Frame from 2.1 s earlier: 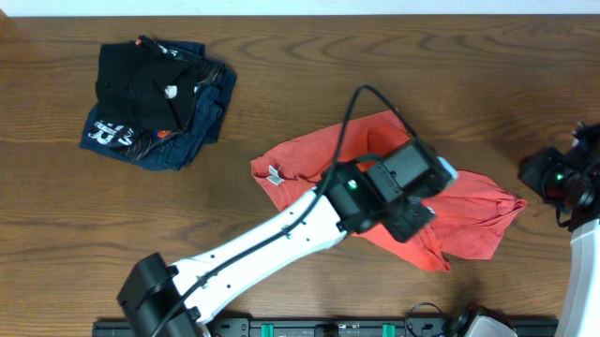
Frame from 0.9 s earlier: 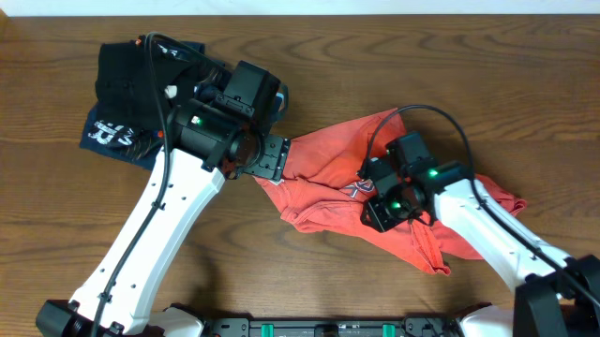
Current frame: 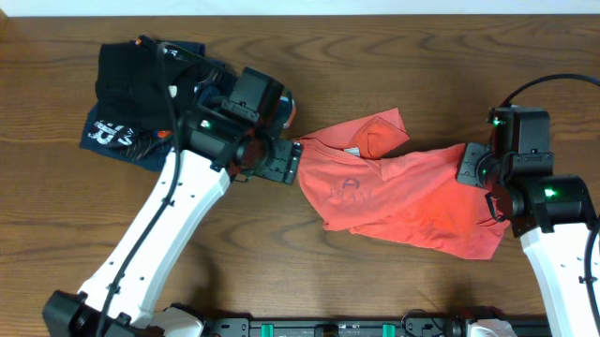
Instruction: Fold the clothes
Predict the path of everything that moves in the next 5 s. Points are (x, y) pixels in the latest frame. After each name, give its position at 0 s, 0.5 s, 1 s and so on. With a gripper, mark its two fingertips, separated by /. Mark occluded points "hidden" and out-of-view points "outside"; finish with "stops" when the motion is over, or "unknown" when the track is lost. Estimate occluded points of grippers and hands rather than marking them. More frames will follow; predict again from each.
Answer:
red t-shirt: (398, 190) (398, 190) (398, 190) (398, 190) (398, 190) (398, 190) (398, 189) (398, 188) (398, 189) (398, 190) (375, 183)
robot's left gripper: (259, 153)/(295, 164) (287, 145)/(320, 153) (295, 147)/(315, 152) (299, 146)/(301, 147) (289, 137)/(302, 142) (291, 143)/(304, 151) (289, 149)/(290, 149) (293, 127)/(310, 139) (300, 138)/(314, 151) (303, 155)/(305, 156) (287, 136)/(288, 137)
robot's right gripper: (476, 156)/(476, 156) (469, 152)/(469, 152) (464, 153)/(464, 153) (463, 154)/(463, 154) (464, 153)/(464, 153) (463, 153)/(463, 153) (467, 152)/(467, 152) (467, 147)/(467, 147) (466, 150)/(466, 150) (466, 154)/(466, 154) (478, 140)/(478, 140)

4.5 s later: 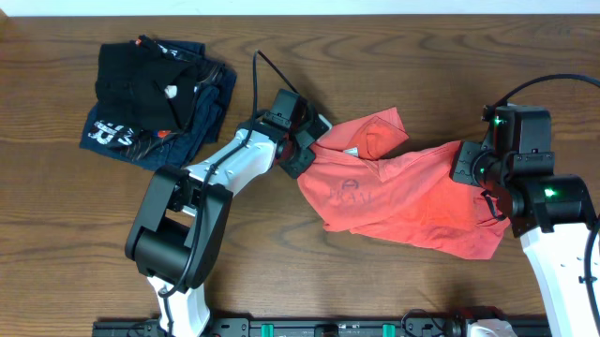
red t-shirt: (398, 190) (375, 183) (352, 177) (337, 188) (336, 194) (330, 196) (329, 196) (329, 196) (329, 195) (335, 192) (346, 189)
robot's left gripper: (303, 155)/(305, 156) (287, 136)/(288, 137) (223, 106)/(225, 107) (251, 150)/(252, 150) (268, 156)/(269, 156) (264, 158)/(265, 158) (263, 157)/(264, 158) (263, 158)/(264, 158) (263, 158)/(264, 158) (263, 158)/(264, 158) (254, 154)/(272, 162)
robot's right gripper: (466, 154)/(466, 154) (478, 140)/(478, 140) (492, 137)/(492, 137) (474, 173)/(474, 173) (475, 171)/(475, 171) (454, 179)/(464, 182) (420, 172)/(429, 175) (408, 175)/(424, 185) (417, 176)/(421, 180) (427, 169)/(427, 169) (472, 142)/(472, 142)

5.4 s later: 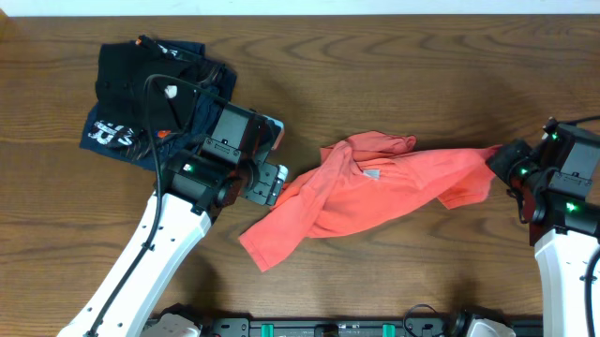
robot's left gripper: (245, 163)/(280, 178) (279, 185)/(300, 196) (295, 189)/(312, 201) (281, 188)/(296, 199) (291, 184)/(307, 193) (293, 189)/(309, 198) (283, 190)/(298, 199) (296, 195)/(312, 204) (299, 185)/(315, 195) (297, 187)/(312, 199) (304, 197)/(316, 207)

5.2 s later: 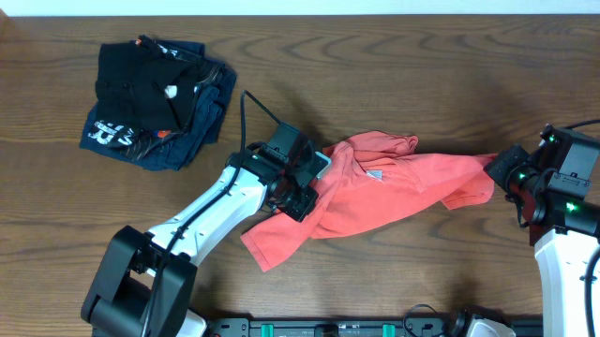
red t-shirt: (367, 191) (367, 191) (367, 191) (367, 191) (367, 191) (367, 191) (367, 191) (367, 191) (367, 191) (396, 186) (443, 178)
robot's left gripper: (307, 202)/(314, 207) (304, 201)/(309, 205) (294, 208)/(308, 217) (278, 205)/(293, 215) (283, 206)/(298, 214) (295, 207)/(308, 215) (281, 216)/(294, 223) (289, 207)/(304, 215) (301, 213)/(302, 213) (274, 182)/(275, 183) (199, 121)/(200, 121)
robot's right gripper: (498, 159)/(498, 159) (498, 159)/(498, 159) (497, 160)/(497, 160) (497, 160)/(497, 160) (497, 160)/(497, 160) (497, 160)/(497, 160) (497, 160)/(497, 160) (497, 160)/(497, 160) (497, 160)/(497, 160) (498, 158)/(498, 158) (568, 109)/(568, 109)

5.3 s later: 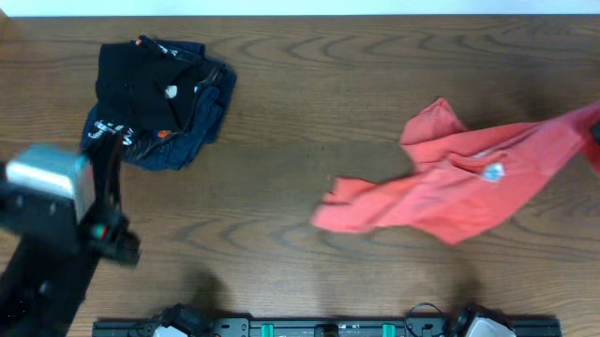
robot's left gripper: (118, 137)/(121, 137) (275, 123)/(315, 150) (373, 166)/(395, 189) (403, 207)/(420, 240) (421, 208)/(430, 229) (423, 220)/(427, 228) (382, 207)/(382, 208) (415, 186)/(428, 210) (417, 232)/(423, 243) (395, 201)/(396, 203) (427, 224)/(440, 250)
robot's right gripper: outside (597, 113)/(597, 113) (590, 117)/(590, 117) (585, 118)/(585, 118) (585, 118)/(585, 118) (584, 118)/(584, 118) (587, 114)/(587, 114) (587, 115)/(587, 115) (586, 116)/(586, 116) stops

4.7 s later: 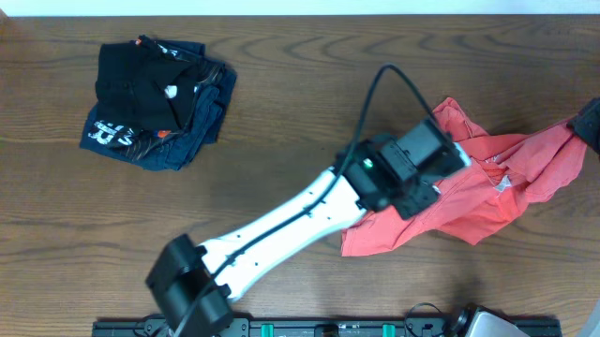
red t-shirt: (471, 180) (471, 180) (471, 180) (471, 180) (470, 183) (458, 188) (425, 186) (425, 190) (428, 195) stops
robot's left gripper: (417, 178)/(429, 197) (421, 223)/(433, 247) (424, 229)/(427, 235) (430, 210)/(441, 232) (422, 224)/(426, 231) (366, 192)/(367, 193) (295, 172)/(296, 173) (282, 220)/(287, 224) (281, 221)/(290, 227) (307, 177)/(330, 192) (345, 198)/(363, 222)
robot's right gripper: (586, 116)/(586, 116) (583, 120)/(583, 120) (583, 121)/(583, 121) (583, 121)/(583, 121) (583, 121)/(583, 121) (598, 129)/(598, 129) (566, 180)/(566, 180) (534, 193)/(548, 204) (480, 209)/(487, 217) (458, 207)/(467, 214) (459, 203)/(468, 210)

